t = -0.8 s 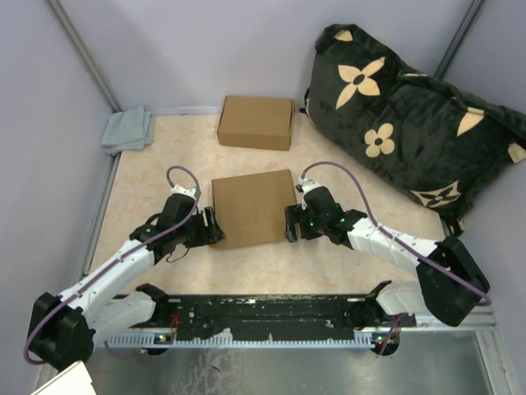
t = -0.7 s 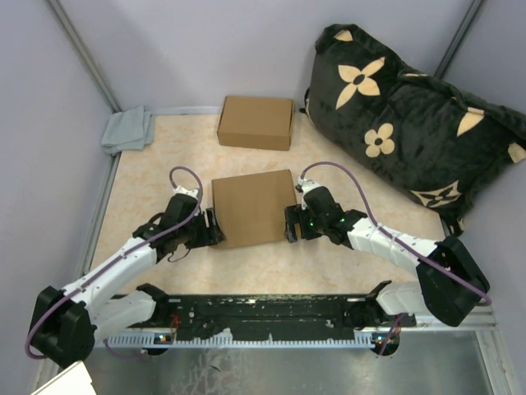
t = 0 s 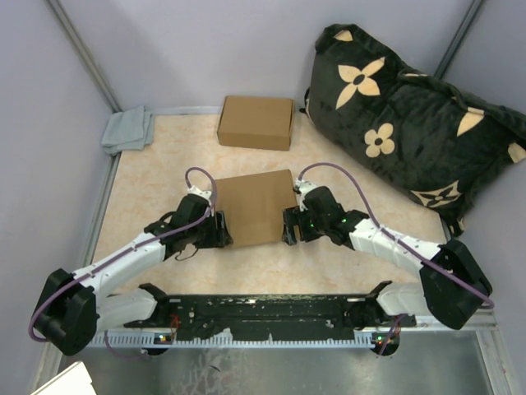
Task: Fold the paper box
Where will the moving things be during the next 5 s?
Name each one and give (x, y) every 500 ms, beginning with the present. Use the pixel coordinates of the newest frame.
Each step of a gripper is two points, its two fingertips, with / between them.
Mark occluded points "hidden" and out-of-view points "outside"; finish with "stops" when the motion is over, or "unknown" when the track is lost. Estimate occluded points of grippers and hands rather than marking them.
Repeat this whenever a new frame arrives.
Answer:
brown cardboard box: (254, 209) (262, 208) (262, 211) (262, 211) (264, 211) (266, 211) (268, 210) (272, 204) (274, 200) stops
robot's left gripper: (218, 242)/(232, 241) (222, 237)/(234, 236) (224, 240)/(235, 239) (217, 239)/(231, 238) (221, 241)/(229, 240) (223, 241)/(230, 240) (229, 240)/(235, 240) (232, 225)/(238, 225) (234, 225)/(238, 224) stops
robot's right gripper: (282, 238)/(302, 231) (288, 243)/(308, 237) (288, 243)/(308, 238) (289, 233)/(312, 229) (290, 239)/(305, 236) (293, 238)/(309, 236) (296, 232)/(311, 231) (299, 229)/(315, 228) (300, 227)/(315, 225) (299, 224)/(319, 222) (297, 221)/(320, 220)

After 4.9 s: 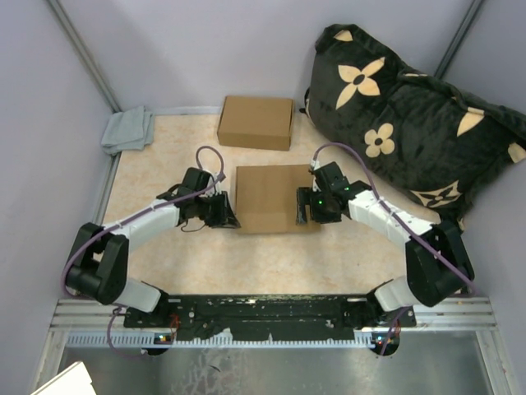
brown cardboard box: (277, 199) (279, 197) (279, 197) (277, 197) (276, 196) (276, 196) (277, 196) (277, 194) (276, 190) (276, 190) (281, 187)
robot's left gripper: (237, 225)/(240, 225) (236, 221)/(239, 221) (228, 226)/(239, 223) (232, 223)/(241, 222) (234, 228)/(238, 227) (236, 226)/(239, 225) (237, 227)/(241, 226) (236, 227)/(241, 226) (231, 220)/(235, 219) (251, 178)/(254, 178) (278, 182)/(278, 182)
robot's right gripper: (297, 222)/(319, 221) (304, 219)/(329, 218) (305, 227)/(328, 226) (302, 223)/(321, 222) (305, 226)/(318, 225) (306, 224)/(319, 224) (306, 224)/(319, 224) (306, 219)/(320, 219) (316, 218)/(318, 218) (311, 221)/(311, 221) (304, 210)/(304, 210)

